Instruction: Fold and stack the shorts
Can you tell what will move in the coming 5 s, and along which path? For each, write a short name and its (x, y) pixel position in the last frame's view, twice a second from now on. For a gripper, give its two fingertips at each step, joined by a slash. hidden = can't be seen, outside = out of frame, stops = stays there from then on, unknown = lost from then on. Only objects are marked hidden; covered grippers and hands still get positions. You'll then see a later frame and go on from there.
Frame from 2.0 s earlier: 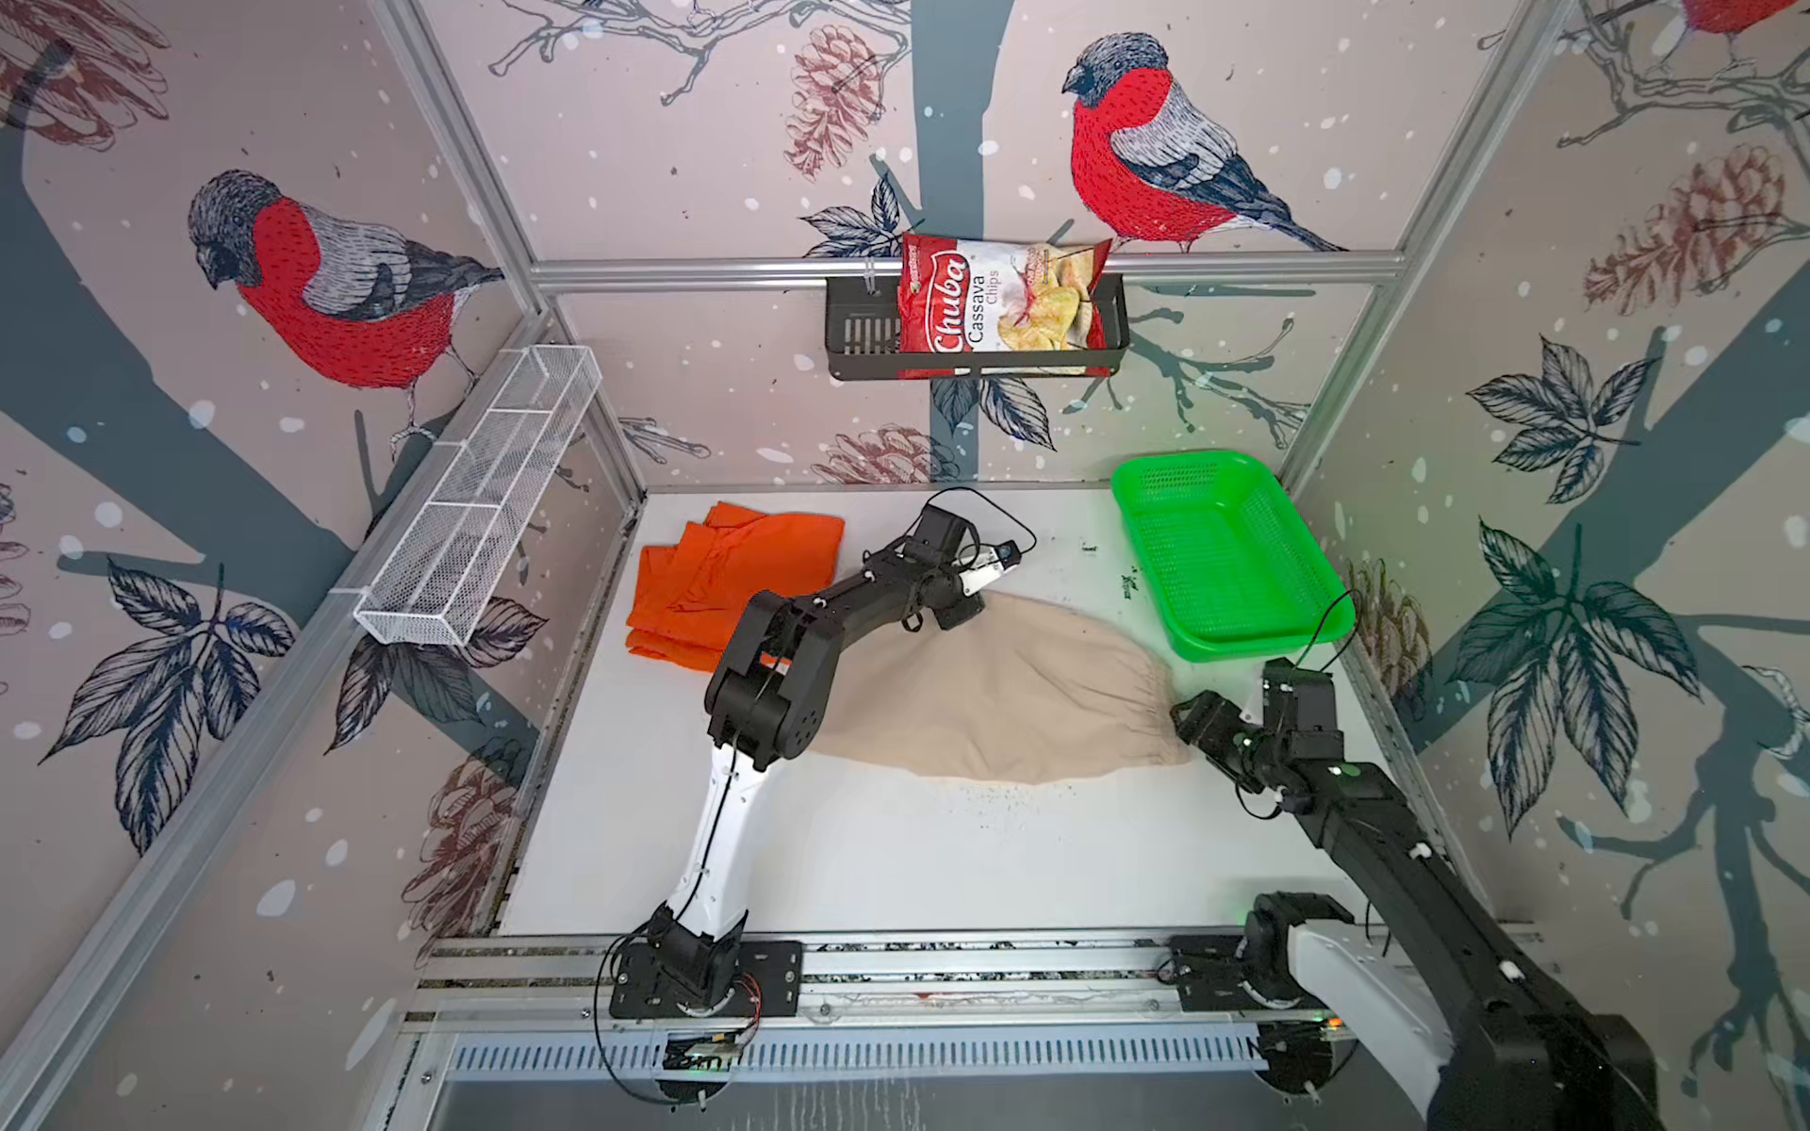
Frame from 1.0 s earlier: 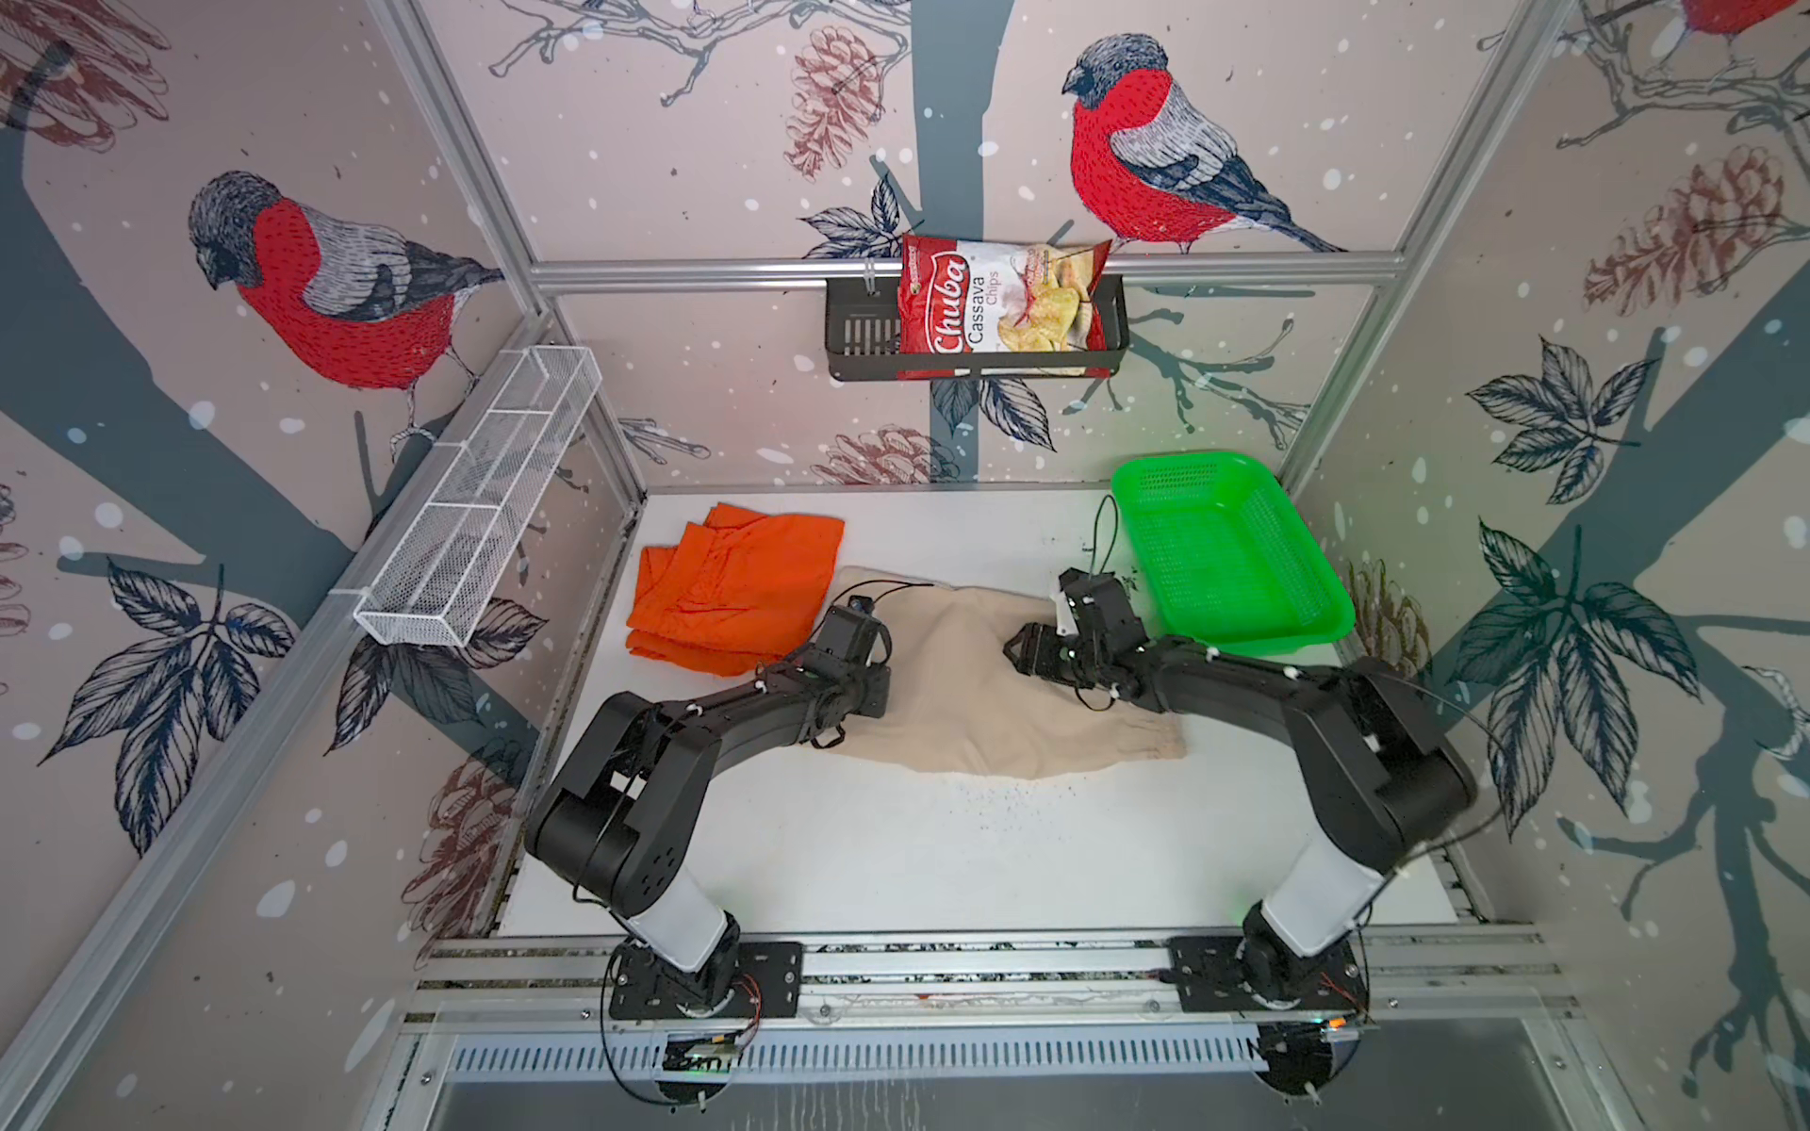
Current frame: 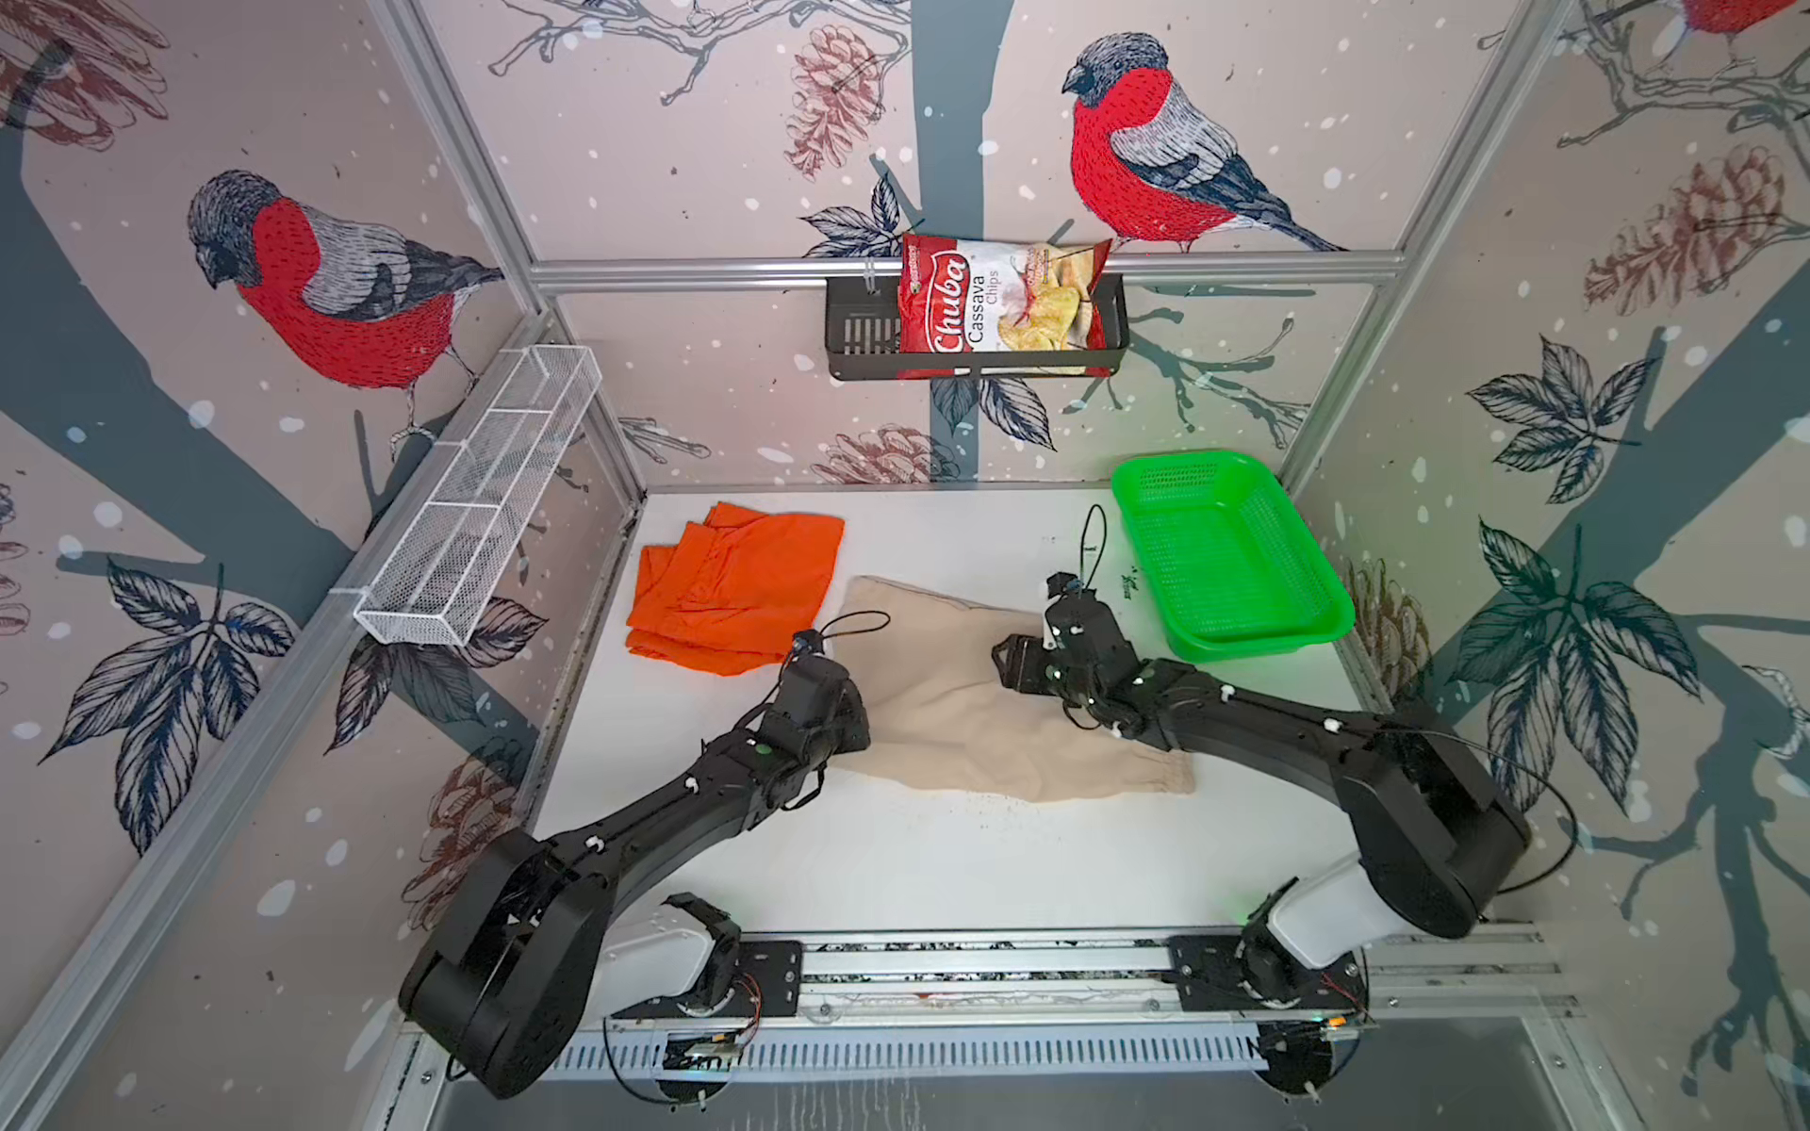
robot's left gripper: (846, 707)/(857, 706) (827, 729)/(827, 729) (811, 732)/(824, 724) (963, 679)/(1001, 698) (1174, 752)/(1185, 802) (1173, 776)/(1176, 830) (1188, 776)/(1191, 835) (1176, 783)/(1178, 841) (1147, 774)/(1148, 779) (1140, 750)/(1142, 754) (1137, 741)/(1155, 786)
robot's right gripper: (994, 653)/(1030, 656) (986, 740)/(1019, 745) (1010, 760)/(1045, 767) (1119, 645)/(1147, 663) (1224, 661)/(1243, 693) (1221, 681)/(1241, 718) (1219, 685)/(1241, 724) (1216, 687)/(1239, 726) (1188, 702)/(1207, 744) (1149, 707)/(1166, 758) (1150, 711)/(1155, 719)

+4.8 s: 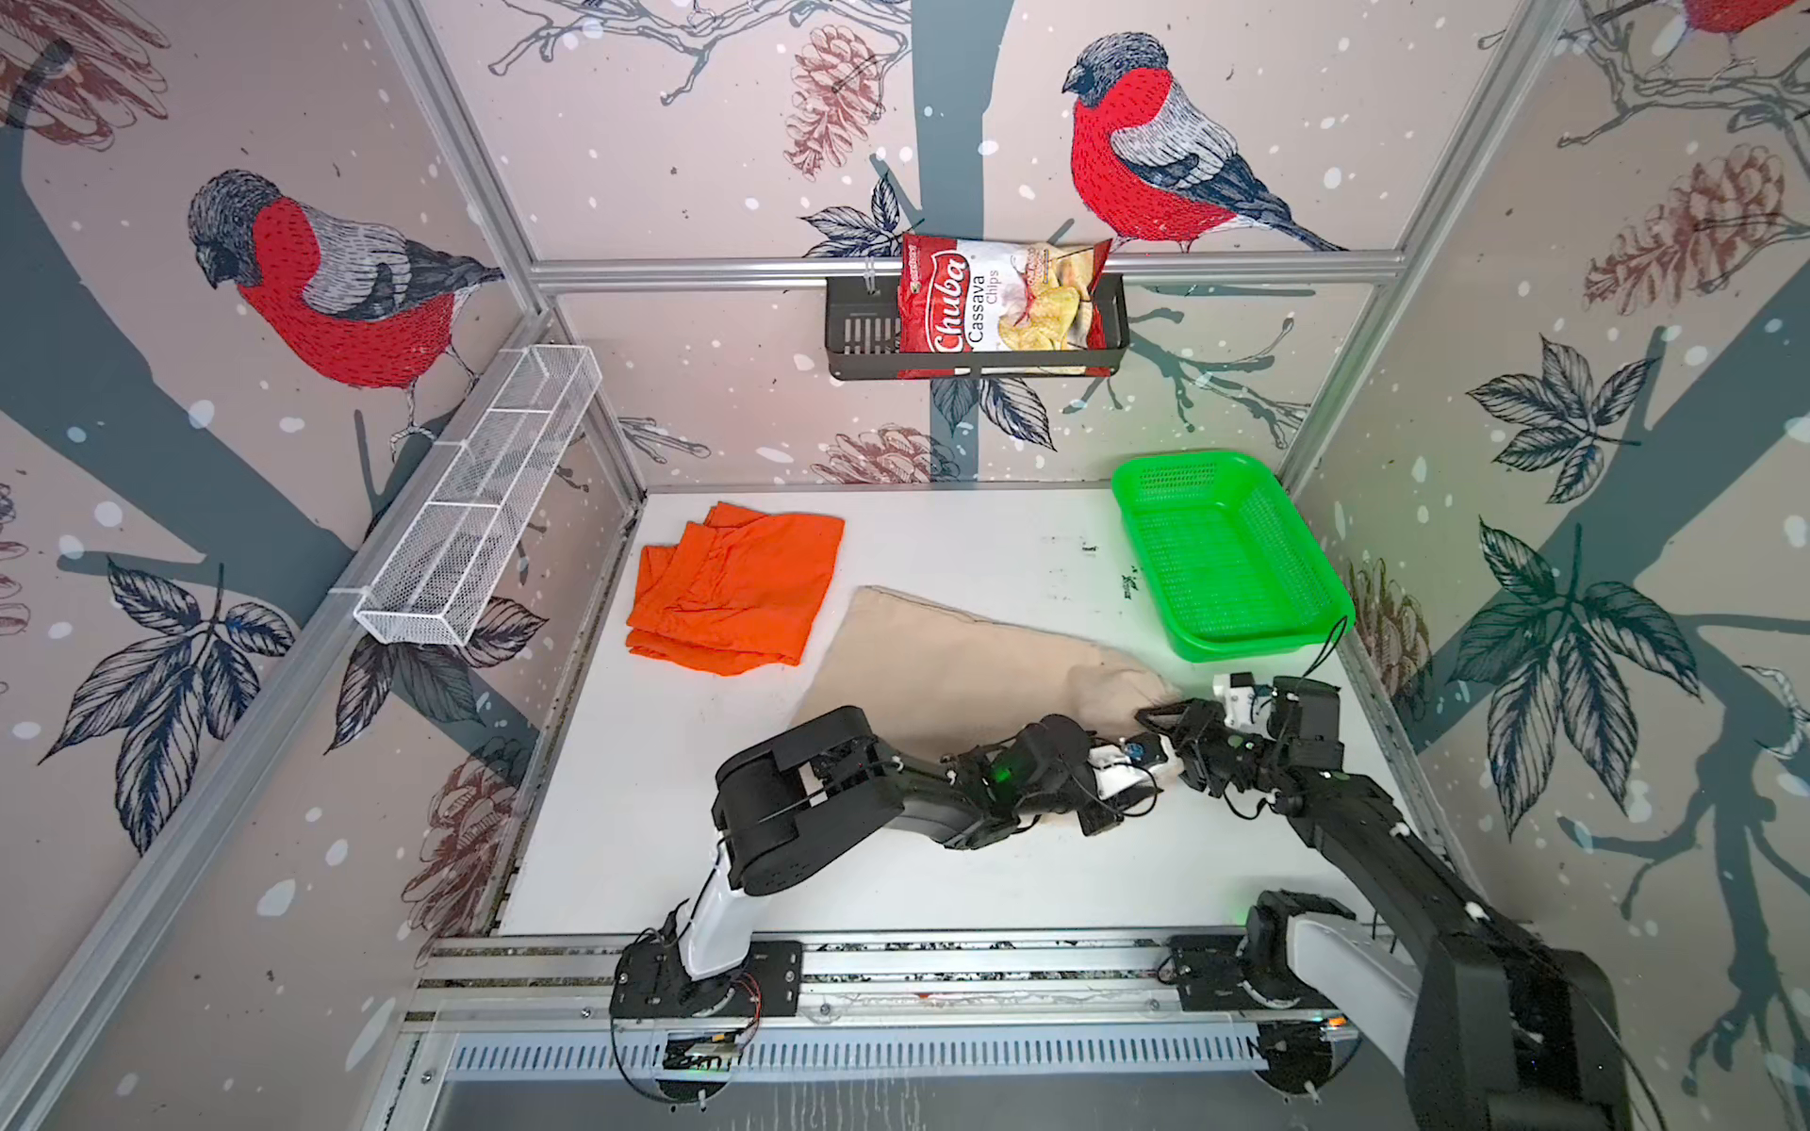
beige shorts: (973, 710) (1023, 702) (1016, 671) (988, 670) (978, 679) (973, 686) (972, 683) (966, 681) (951, 656) (909, 616) (845, 589)
robot's left gripper: (1153, 767)/(1161, 789) (1042, 689)/(1073, 724) (904, 684)/(940, 688) (890, 711)/(907, 710) (886, 713)/(903, 711) (831, 703)/(868, 689) (869, 711)/(903, 692) (908, 695)/(931, 677) (929, 650)/(933, 648) (846, 573)/(851, 573) (809, 519)/(814, 521)
robot's right gripper: (1138, 715)/(1148, 739) (1164, 678)/(1169, 682) (1110, 587)/(1119, 589) (1022, 586)/(1034, 586) (920, 645)/(944, 644) (933, 608)/(962, 612) (982, 689)/(994, 691) (980, 709)/(989, 711) (977, 693)/(997, 699) (1029, 687)/(1054, 696) (1038, 698)/(1063, 707)

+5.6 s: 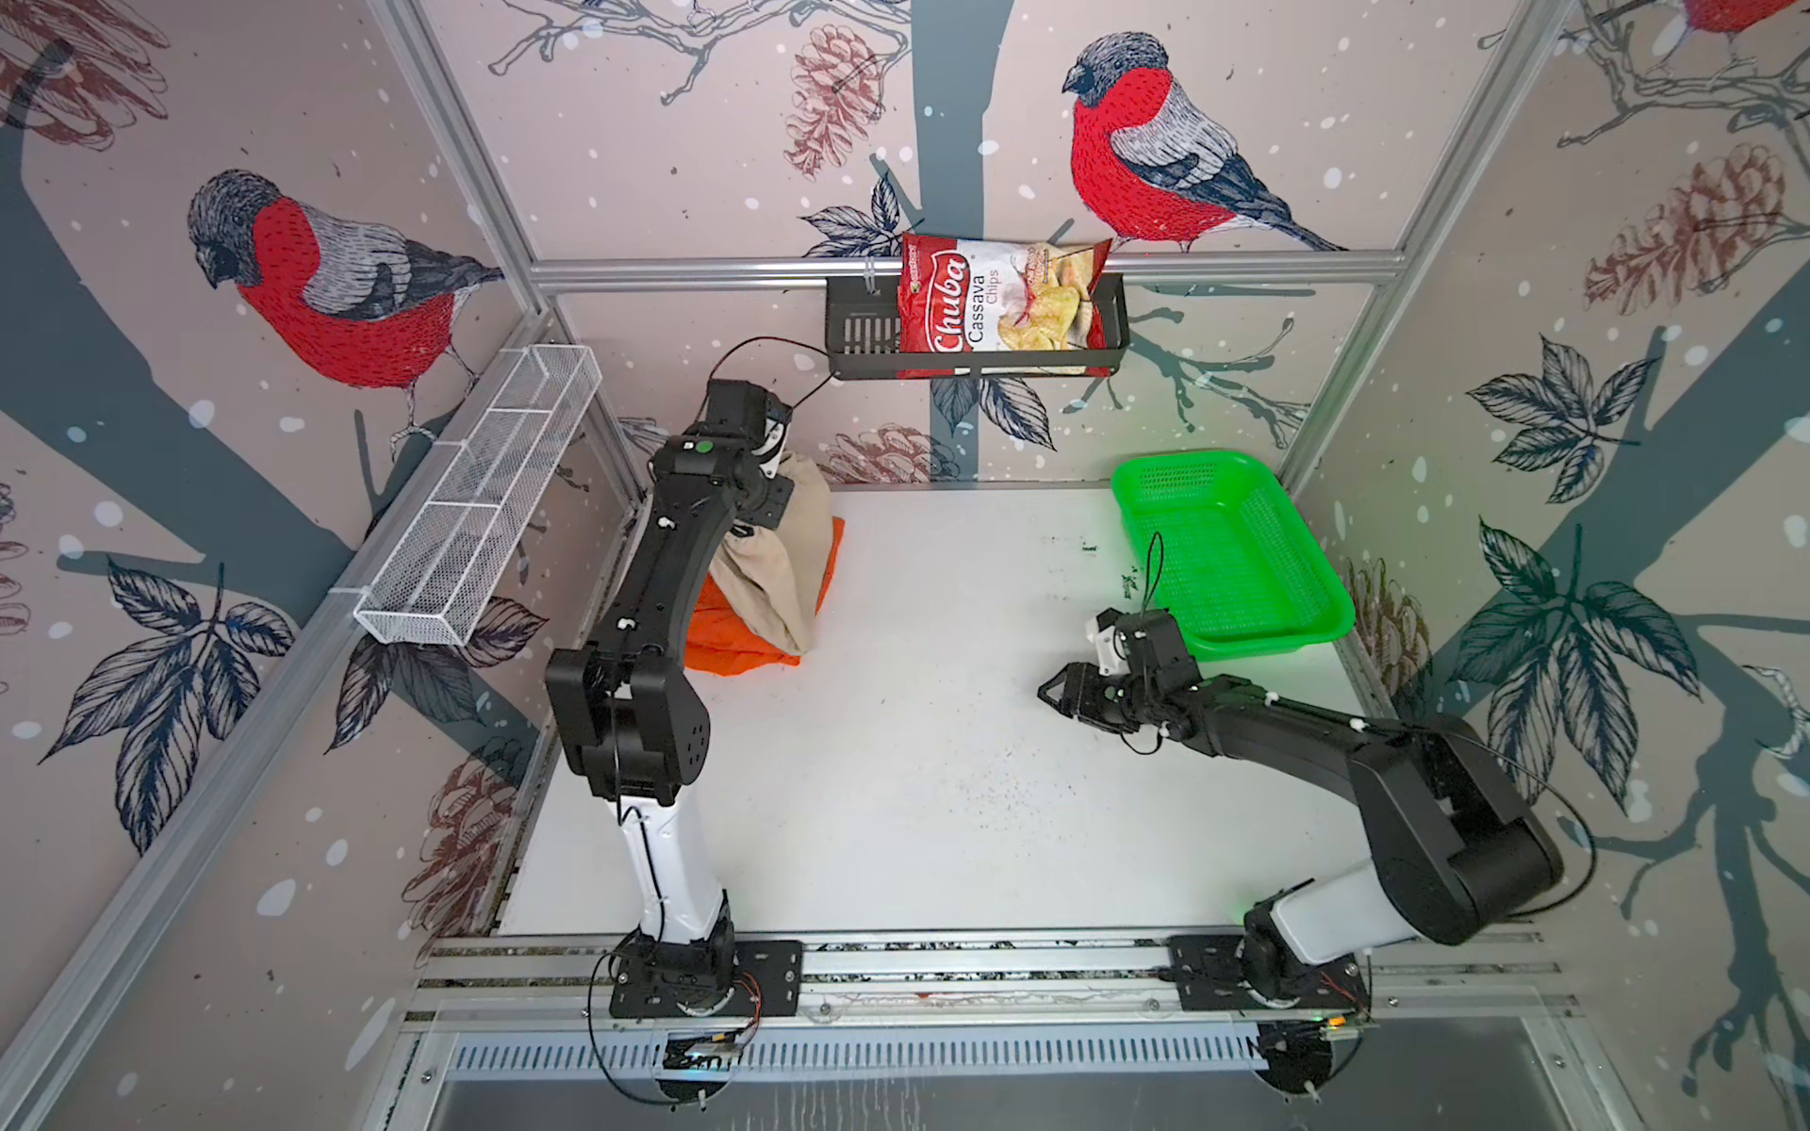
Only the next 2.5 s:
beige shorts: (772, 560) (756, 581) (742, 582) stops
robot's left gripper: (753, 499)/(759, 501) (680, 522)/(731, 536) (673, 496)/(747, 507) (682, 652)/(758, 646) (695, 669)/(764, 660) (673, 646)/(742, 626)
robot's right gripper: (1040, 693)/(1065, 703) (1040, 692)/(1065, 701) (1066, 627)/(1115, 645) (1208, 616)/(1273, 638) (1198, 643)/(1265, 654) (1195, 622)/(1262, 634)

